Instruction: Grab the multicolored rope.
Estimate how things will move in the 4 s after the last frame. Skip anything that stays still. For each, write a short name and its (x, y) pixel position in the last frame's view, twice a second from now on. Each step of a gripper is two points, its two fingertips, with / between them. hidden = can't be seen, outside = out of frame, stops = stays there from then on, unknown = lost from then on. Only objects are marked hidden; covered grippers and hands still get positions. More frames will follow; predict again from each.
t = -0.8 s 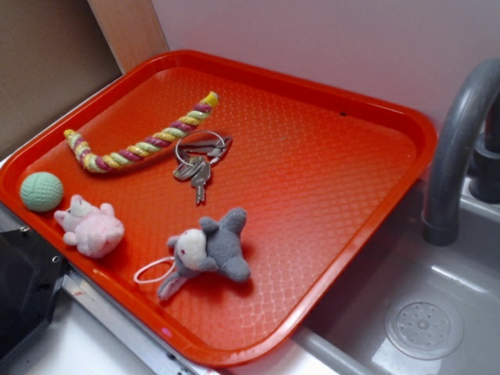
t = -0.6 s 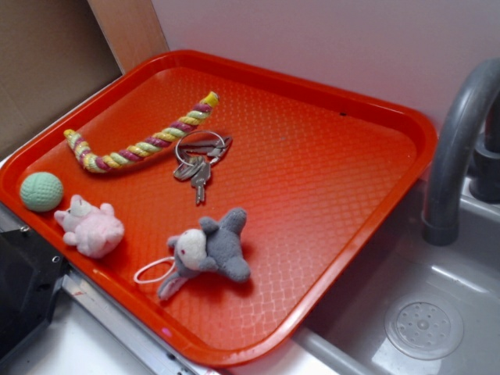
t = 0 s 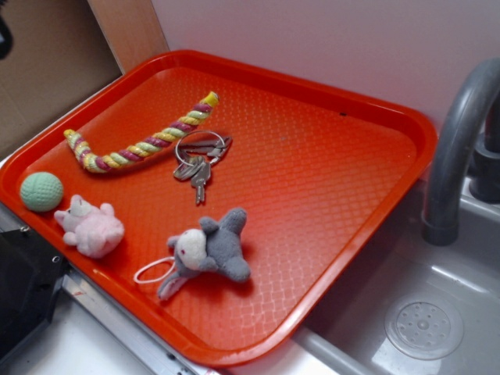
multicolored twisted rope: (139, 147) (139, 147) (139, 147) (139, 147) (139, 147) (139, 150) (139, 143) (130, 107) (103, 53)
robot's right gripper: outside/(9, 32) (44, 34)/(60, 61) (68, 63)/(90, 94) (100, 105)/(119, 139) (113, 133)/(131, 167) (121, 151)/(133, 179) (123, 156)/(130, 173) (105, 103)/(116, 115) outside/(87, 0)

